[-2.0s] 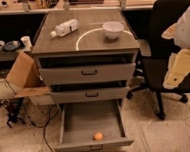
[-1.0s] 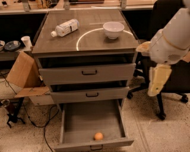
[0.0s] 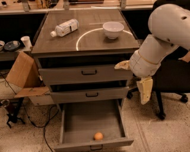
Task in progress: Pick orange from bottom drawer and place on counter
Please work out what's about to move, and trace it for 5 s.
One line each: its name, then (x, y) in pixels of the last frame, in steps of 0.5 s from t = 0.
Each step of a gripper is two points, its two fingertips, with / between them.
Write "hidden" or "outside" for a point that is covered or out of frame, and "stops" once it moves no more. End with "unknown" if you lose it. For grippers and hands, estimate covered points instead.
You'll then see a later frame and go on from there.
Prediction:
robot gripper with yellow fingers: (115, 68)/(143, 104) (110, 75)/(143, 104) (106, 83)/(142, 104) (102, 91)/(142, 105) (102, 98)/(140, 105) (99, 100)/(134, 106) (94, 104)/(127, 107) (91, 113)/(121, 115) (88, 121)/(115, 122) (88, 122)/(113, 123) (91, 126)/(114, 128)

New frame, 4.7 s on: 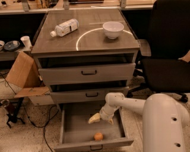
orange: (99, 137) (99, 137) (99, 137) (99, 137) (99, 137) (99, 137) (99, 137) (100, 136) (102, 133) (105, 129) (106, 119)
robot gripper with yellow fingers: (89, 123)/(113, 124) (92, 128)/(114, 131) (91, 132)/(112, 135) (88, 136)/(109, 138) (85, 137)/(106, 138) (86, 136)/(106, 138) (88, 137)/(107, 138) (93, 137)/(106, 137) (97, 134)/(108, 135) (99, 129)/(110, 130) (100, 119)/(113, 120)

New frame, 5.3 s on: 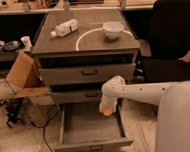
orange: (107, 111) (111, 100) (114, 96) (115, 95) (114, 90) (113, 86) hidden hidden hidden (87, 44) (83, 41)
robot gripper with yellow fingers: (101, 112)/(114, 112) (105, 101)/(118, 100) (106, 97)/(121, 96) (107, 96)/(122, 95) (106, 92)/(121, 90) (101, 83)/(118, 81) (91, 66)/(110, 64) (77, 53)/(98, 52) (79, 50)/(99, 49) (78, 47)/(96, 45) (74, 43)/(91, 41)

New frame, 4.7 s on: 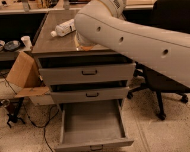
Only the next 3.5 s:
orange: (87, 44) (81, 40) (75, 35) (72, 36) (70, 37) (68, 38) hidden hidden
robot gripper with yellow fingers: (77, 46)/(96, 44) (72, 42)/(89, 40) (66, 38)/(83, 36) (64, 38)/(80, 36) (61, 39)/(77, 37) (59, 39)/(75, 37) (56, 39)/(78, 36) (53, 39)/(82, 36)

